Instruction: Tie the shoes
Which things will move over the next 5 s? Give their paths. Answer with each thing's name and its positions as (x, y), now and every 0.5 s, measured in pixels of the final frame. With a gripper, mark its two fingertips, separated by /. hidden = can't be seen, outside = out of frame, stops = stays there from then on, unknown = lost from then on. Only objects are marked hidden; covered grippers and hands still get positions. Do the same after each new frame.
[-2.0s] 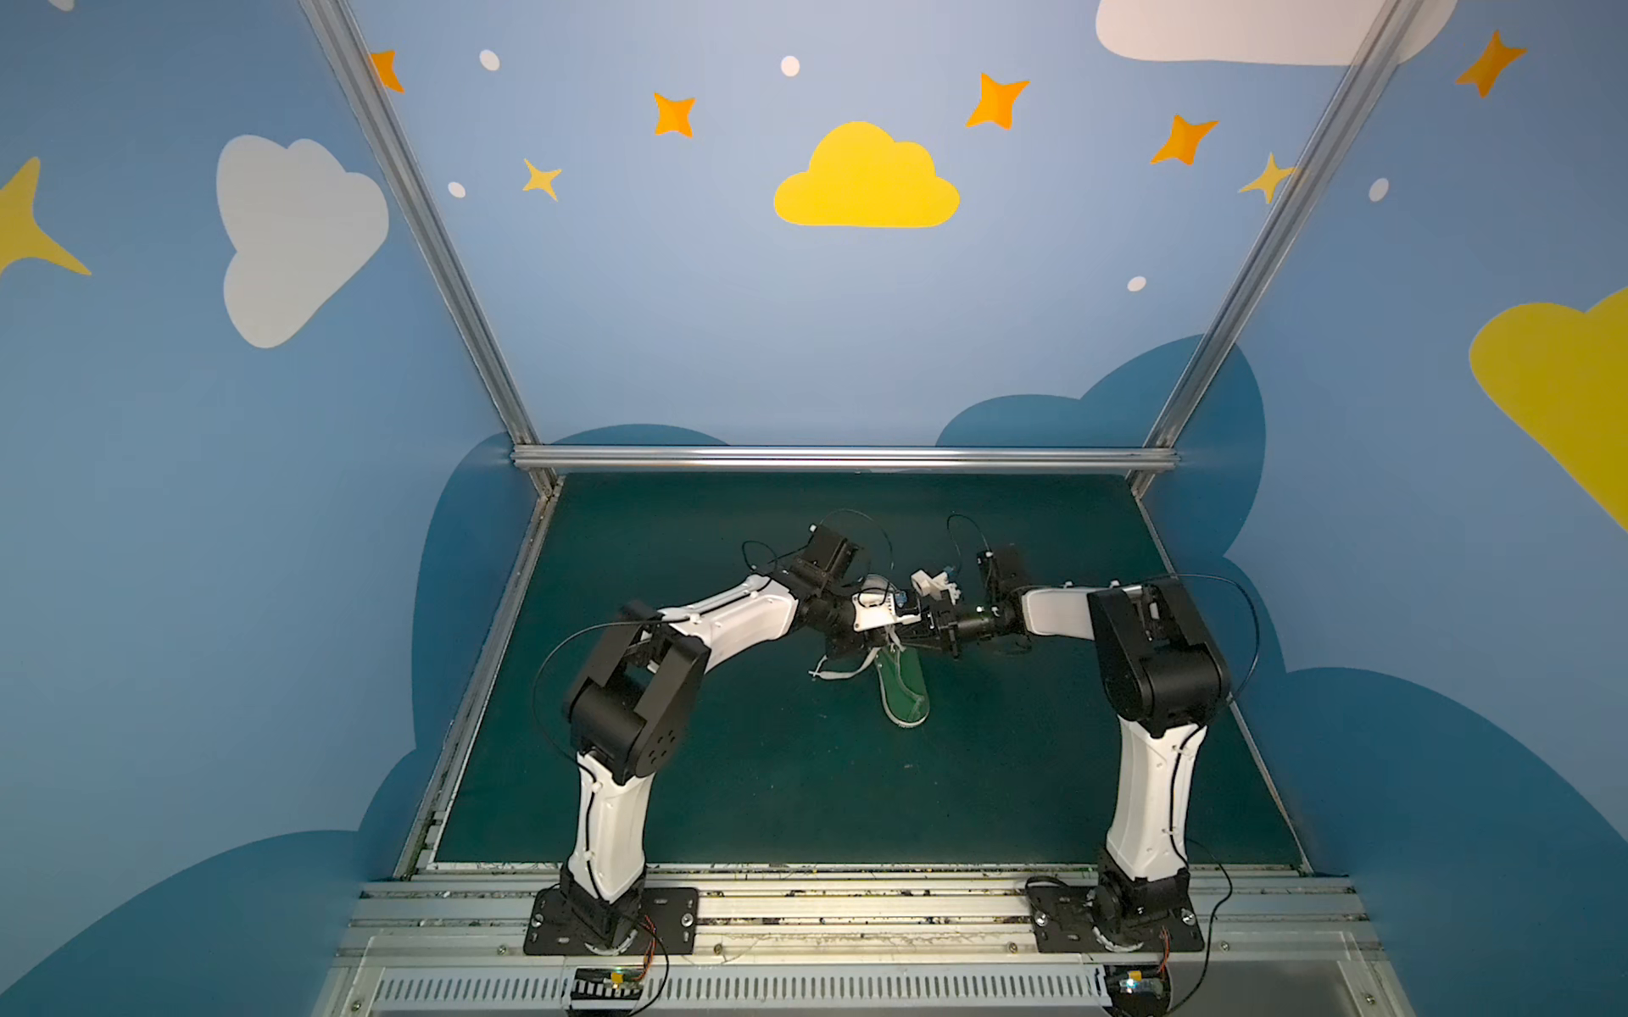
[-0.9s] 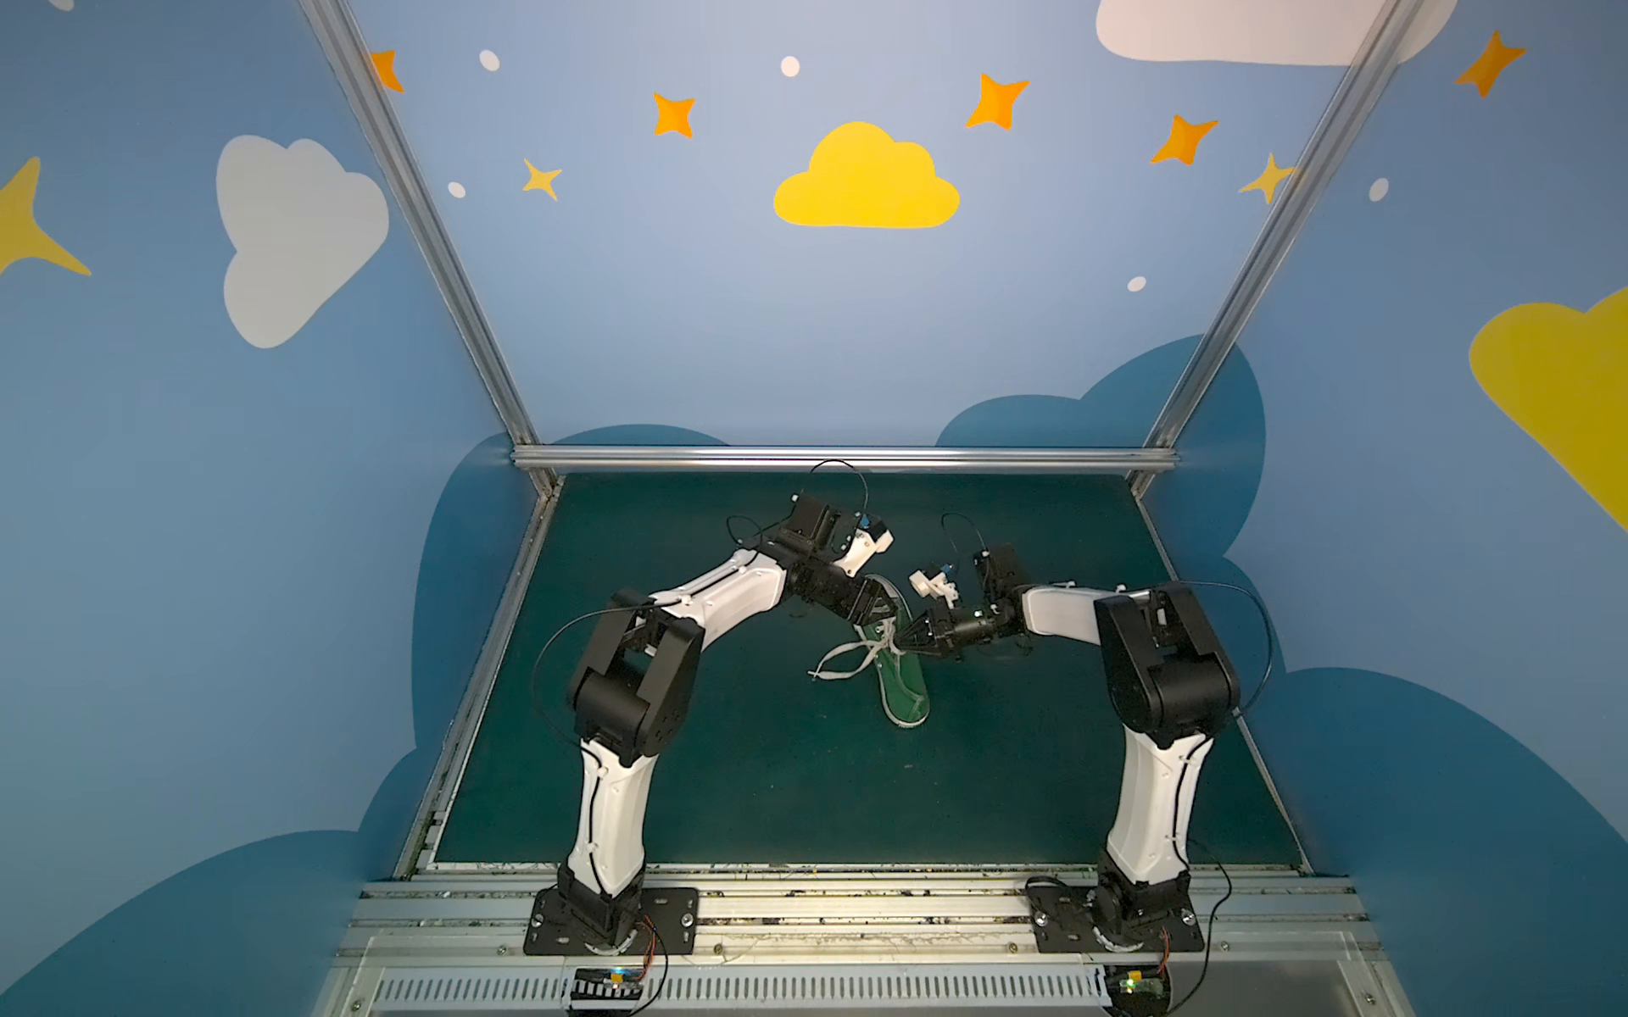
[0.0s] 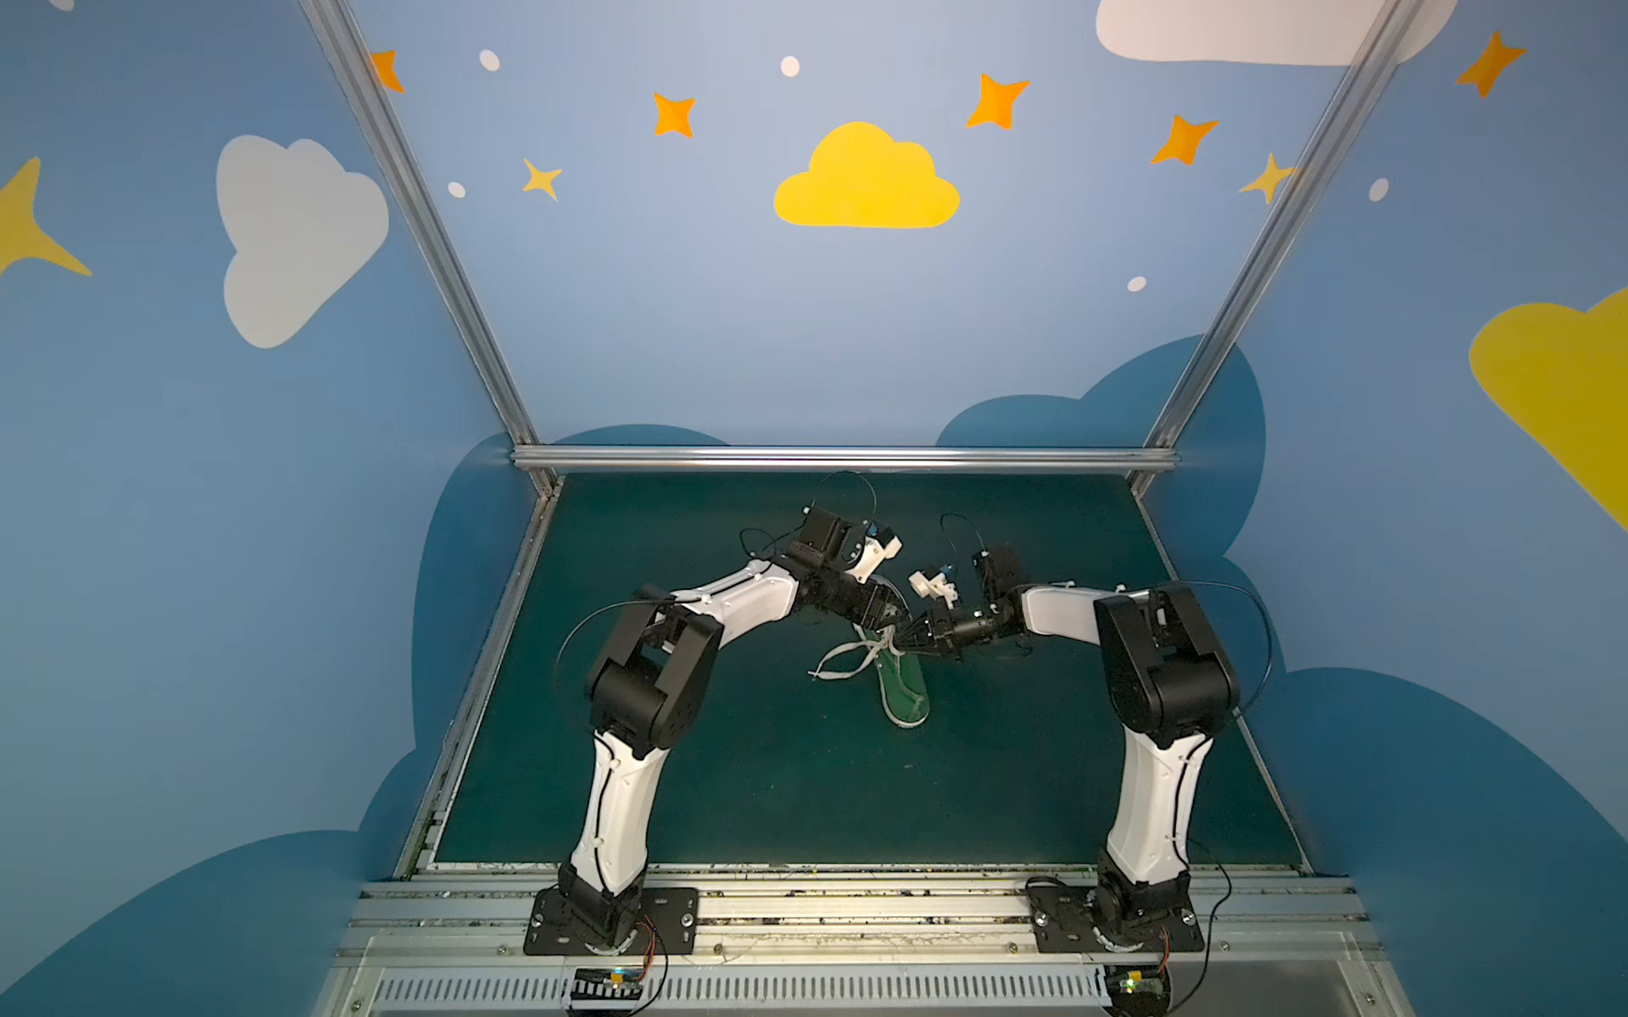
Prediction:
left gripper: (906, 618)/(898, 625) (904, 618)/(898, 624) (900, 616)/(896, 621) (895, 613)/(892, 618) (890, 613)/(888, 618) (884, 611)/(881, 616) (880, 610)/(878, 615) (880, 610)/(878, 615) (876, 610)/(873, 615) (868, 617)/(863, 627) (867, 618)/(862, 628)
right gripper: (898, 641)/(900, 646) (898, 639)/(900, 644) (903, 638)/(906, 643) (914, 639)/(917, 645) (921, 646)/(923, 651) (937, 655)/(941, 662) (940, 656)/(944, 664) (923, 642)/(927, 652) (913, 633)/(918, 648) (906, 635)/(911, 651) (896, 636)/(901, 649)

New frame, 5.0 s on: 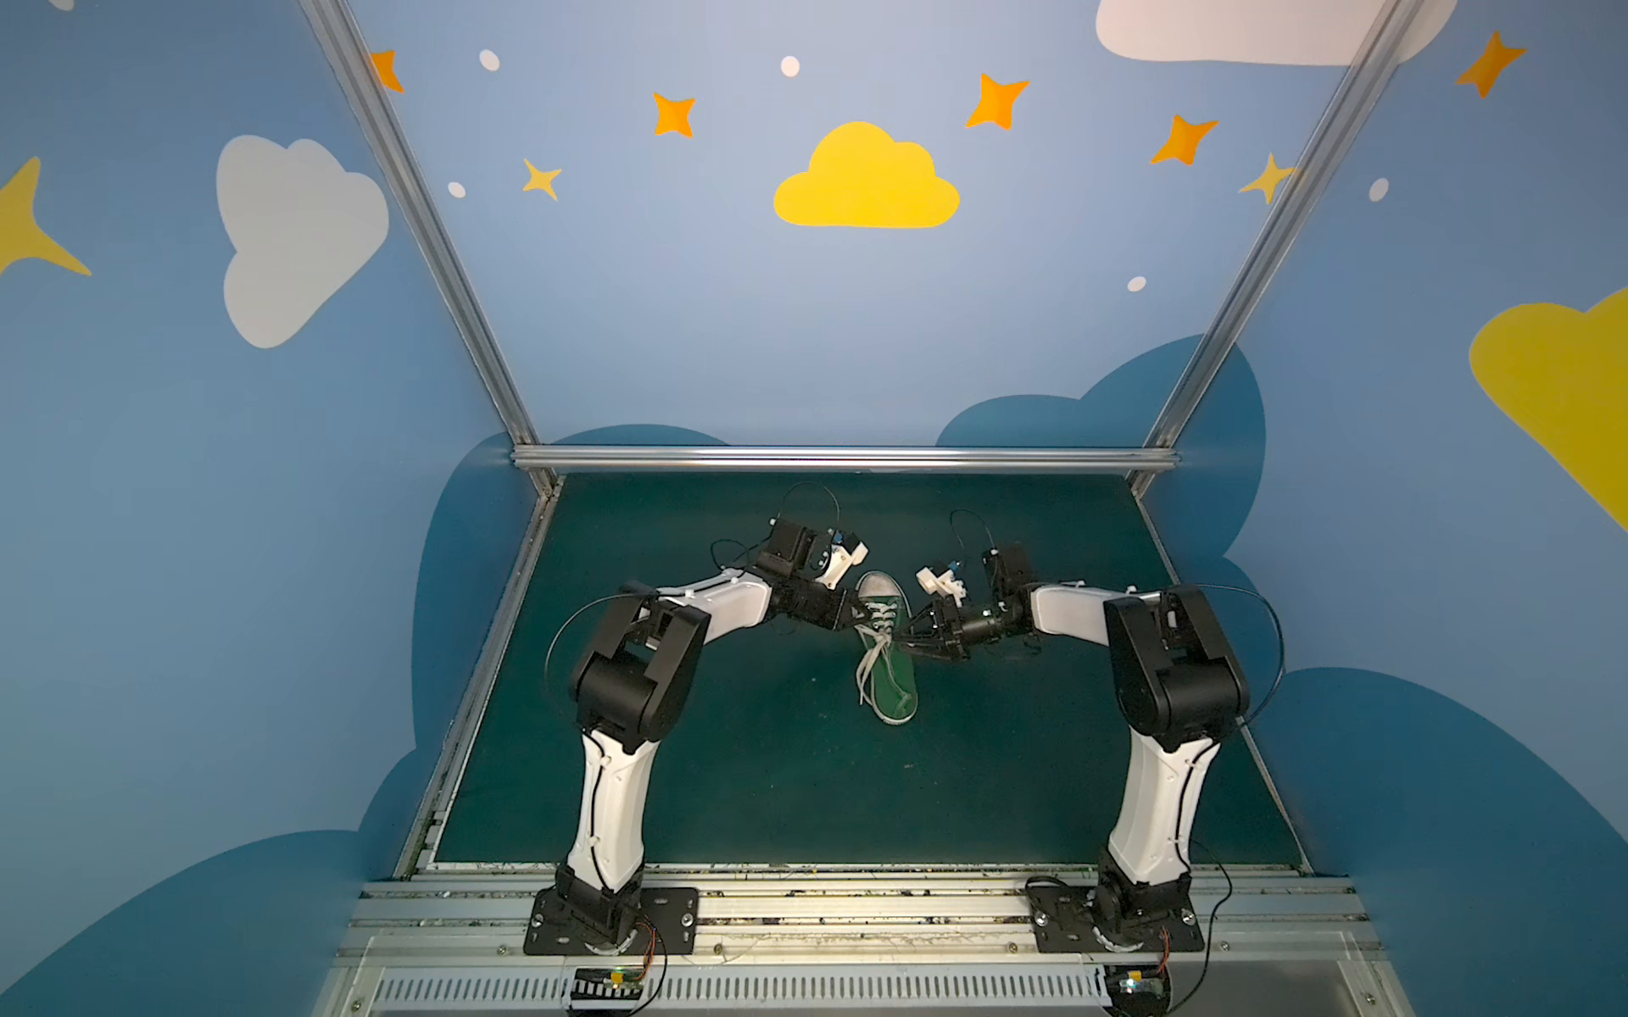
left gripper: (867, 618)/(862, 628) (867, 618)/(862, 626) (869, 612)/(865, 619) (870, 606)/(867, 611) (870, 605)/(867, 610) (863, 613)/(861, 618) (859, 618)/(857, 623) (856, 618)/(854, 623) (859, 610)/(855, 621) (854, 612)/(849, 631) (848, 646)/(841, 663)
right gripper: (895, 636)/(900, 648) (901, 637)/(904, 645) (908, 642)/(911, 647) (915, 650)/(918, 655) (923, 659)/(926, 664) (930, 660)/(933, 665) (934, 661)/(937, 666) (937, 659)/(940, 664) (934, 654)/(937, 664) (948, 647)/(952, 664) (956, 644)/(961, 662)

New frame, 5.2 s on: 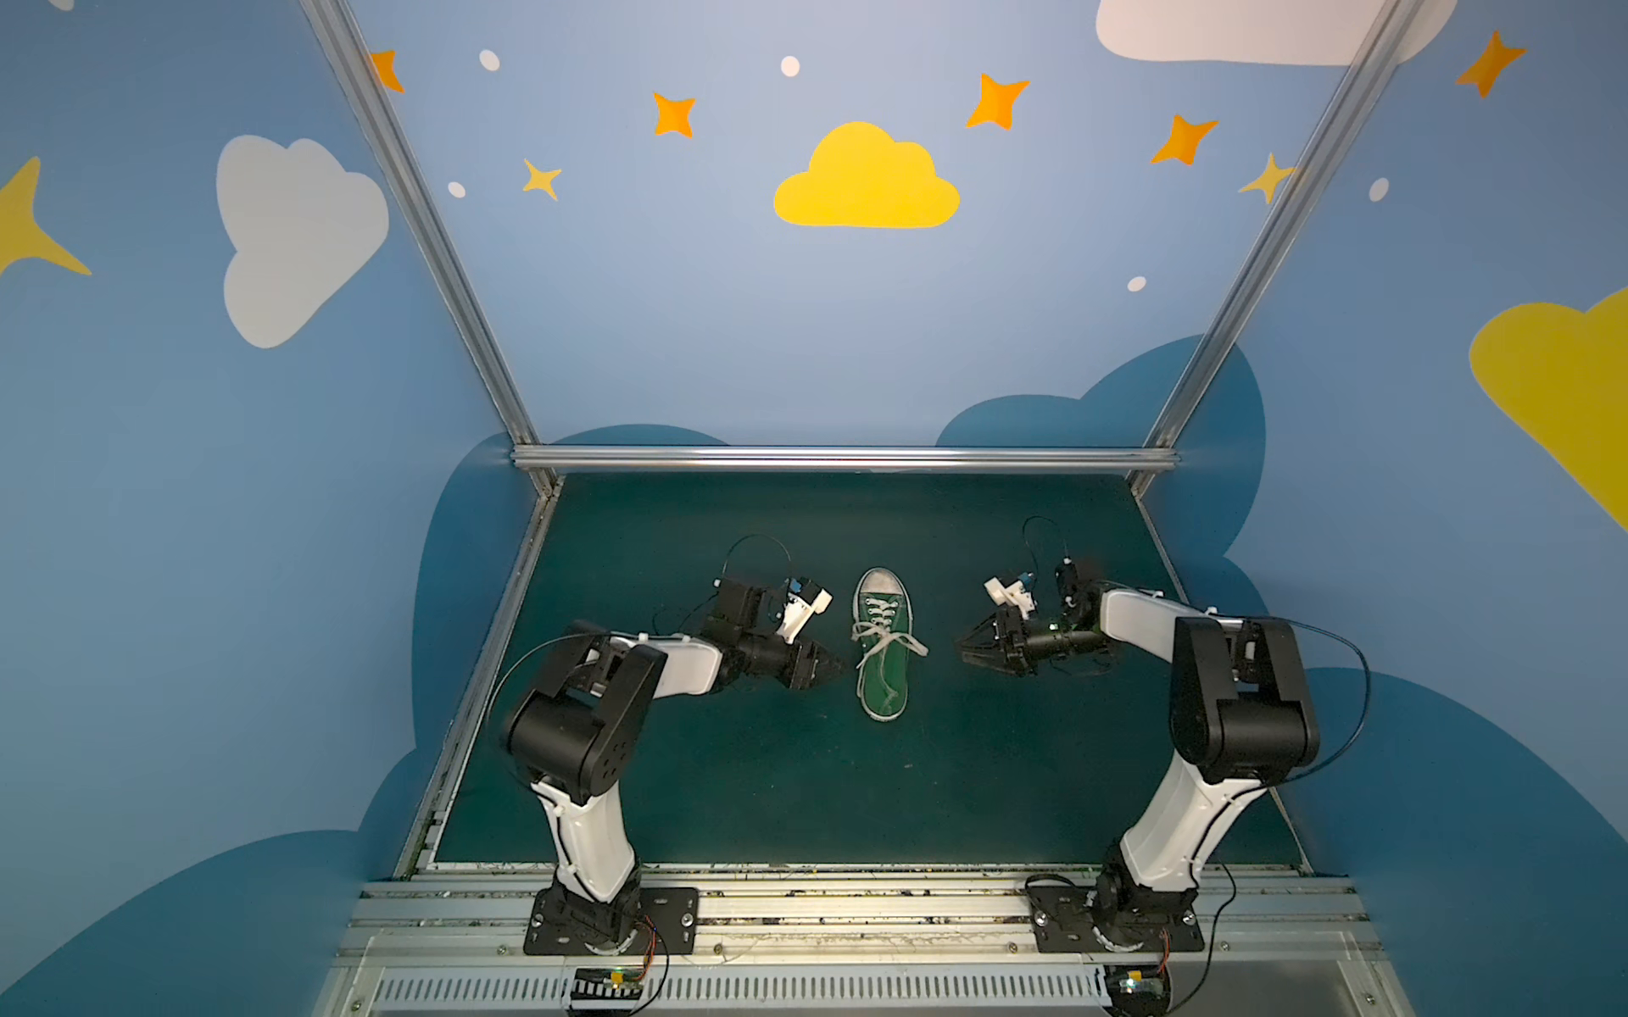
left gripper: (847, 661)/(839, 676) (860, 671)/(852, 686) (867, 674)/(862, 686) (860, 669)/(857, 674) (857, 653)/(855, 659) (853, 655)/(851, 661) (852, 650)/(850, 655) (855, 637)/(852, 642) (864, 620)/(861, 625) (878, 610)/(875, 615) (878, 617)/(876, 622)
right gripper: (956, 643)/(961, 661) (956, 638)/(961, 656) (946, 633)/(951, 648) (931, 620)/(936, 633) (880, 605)/(888, 615) (863, 614)/(871, 622) (854, 622)/(862, 630) (853, 629)/(860, 637) (871, 625)/(876, 632) (903, 606)/(908, 614) (901, 602)/(906, 613)

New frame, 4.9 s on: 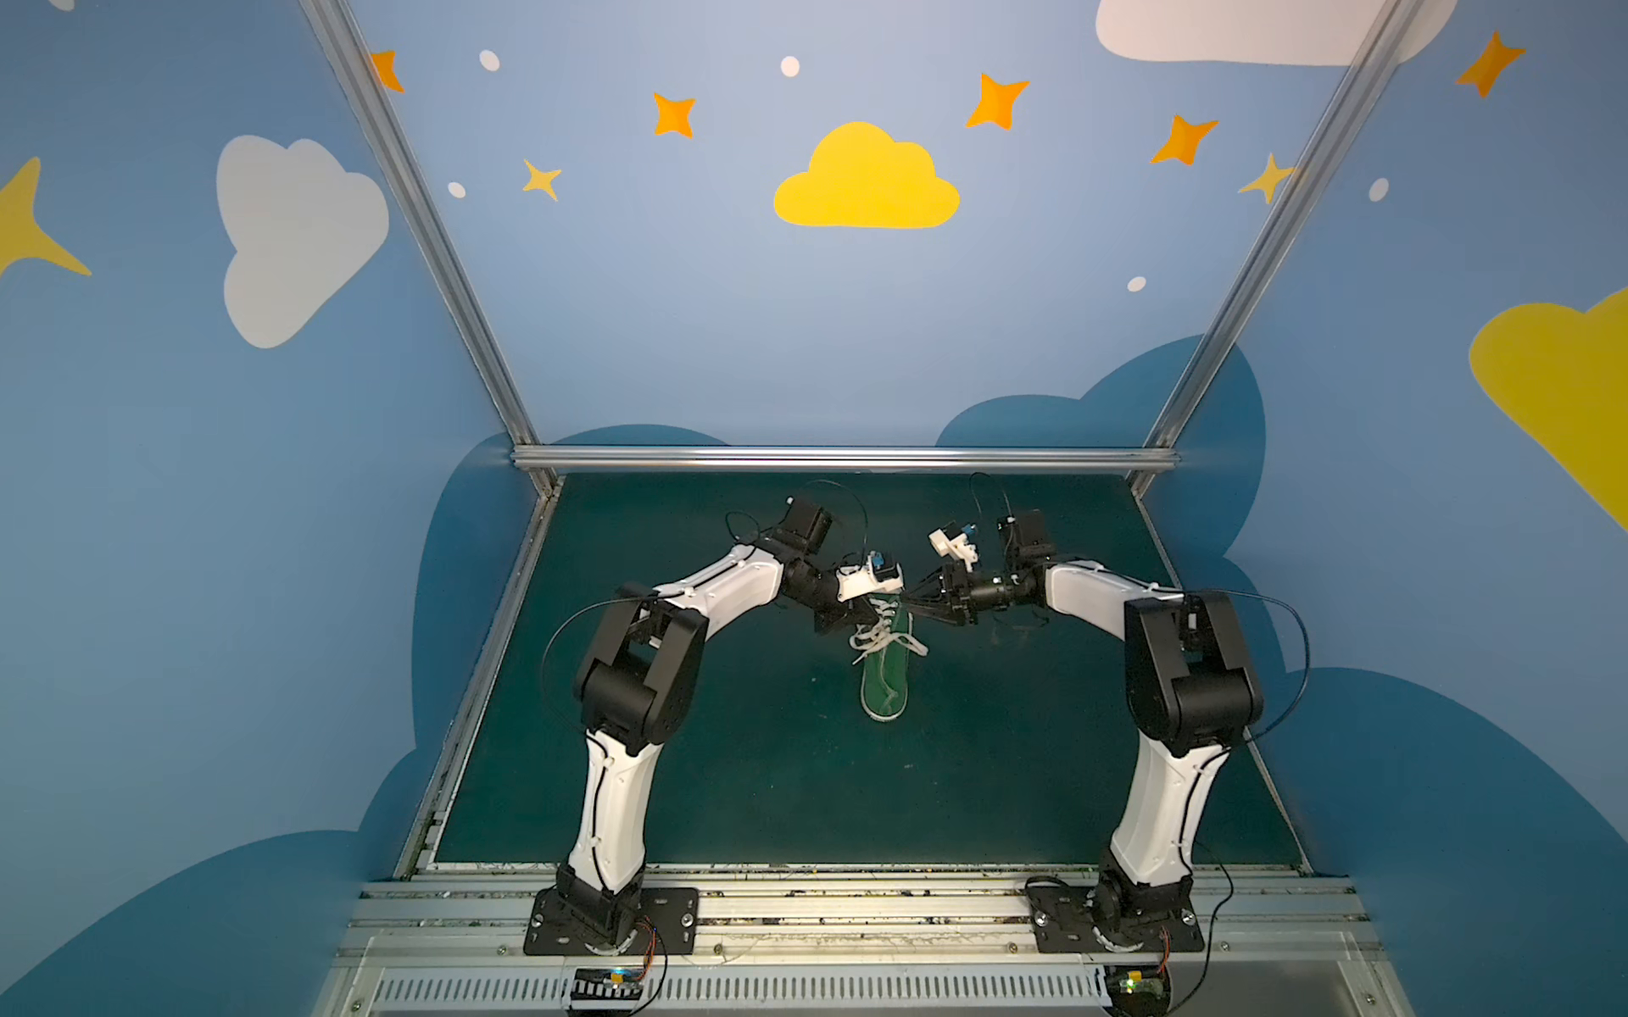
left gripper: (878, 618)/(875, 623) (880, 614)/(877, 619) (880, 615)/(874, 621) (870, 618)/(858, 631) (854, 625)/(837, 642) (858, 631)/(844, 647) (858, 633)/(849, 644) (854, 630)/(849, 635) stops
right gripper: (903, 600)/(908, 610) (888, 610)/(894, 623) (880, 615)/(888, 627) (880, 616)/(887, 625) (880, 618)/(885, 623) (880, 618)/(885, 623) (898, 614)/(901, 619) (919, 608)/(921, 613) (929, 614)/(932, 619) (940, 619)/(943, 624) (946, 622)/(948, 628)

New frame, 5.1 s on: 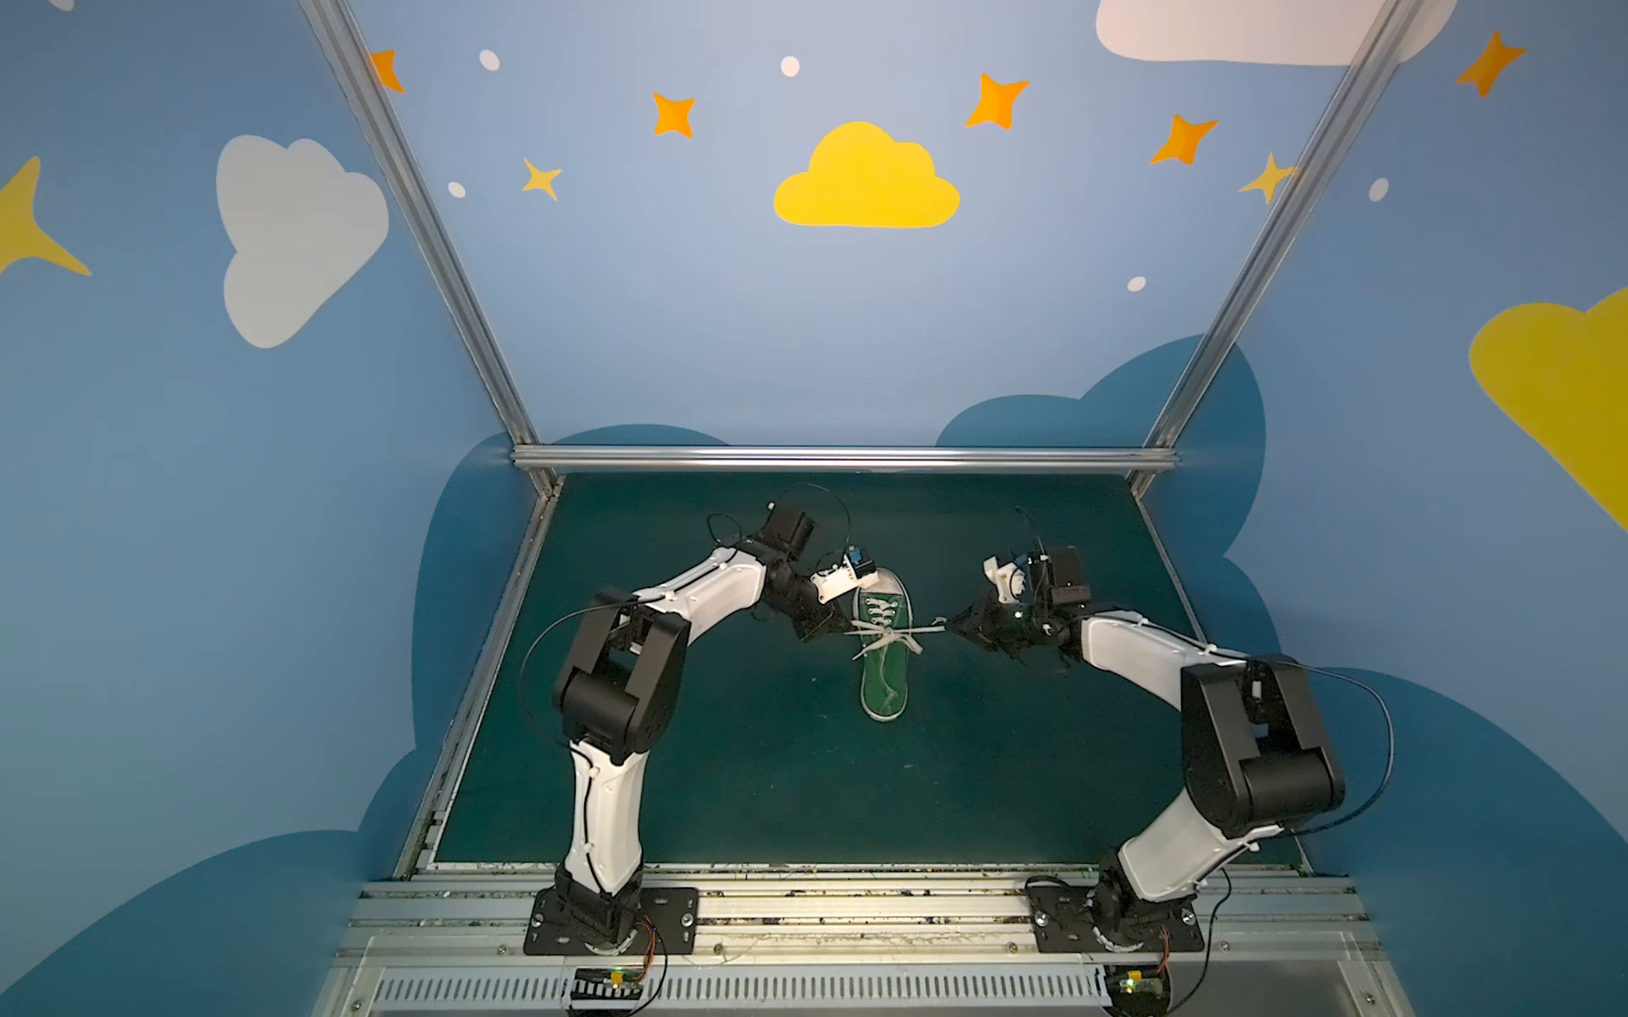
right gripper: (946, 623)/(949, 628) (934, 623)/(939, 636) (918, 628)/(923, 638) (898, 641)/(903, 651) stops

